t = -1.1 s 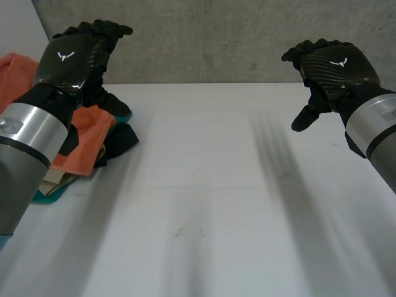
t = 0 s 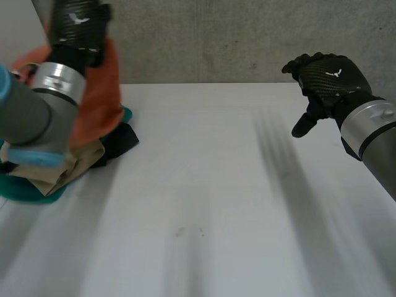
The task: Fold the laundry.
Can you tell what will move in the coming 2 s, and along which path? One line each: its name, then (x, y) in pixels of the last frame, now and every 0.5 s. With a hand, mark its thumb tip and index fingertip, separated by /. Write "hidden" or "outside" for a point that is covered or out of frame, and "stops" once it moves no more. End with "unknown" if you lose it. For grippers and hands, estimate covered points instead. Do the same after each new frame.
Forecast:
orange towel: (75, 93) (213, 176) (213, 176) (212, 176) (222, 124)
left robot hand: (97, 62)/(108, 25) (197, 145)/(215, 80) (158, 170)/(185, 126) (190, 181)/(209, 160) (186, 111)/(197, 84)
right robot hand: (295, 135)/(283, 71) (306, 140)/(291, 79) (266, 207)/(239, 156) (254, 181)/(240, 157) (292, 88)/(283, 66)

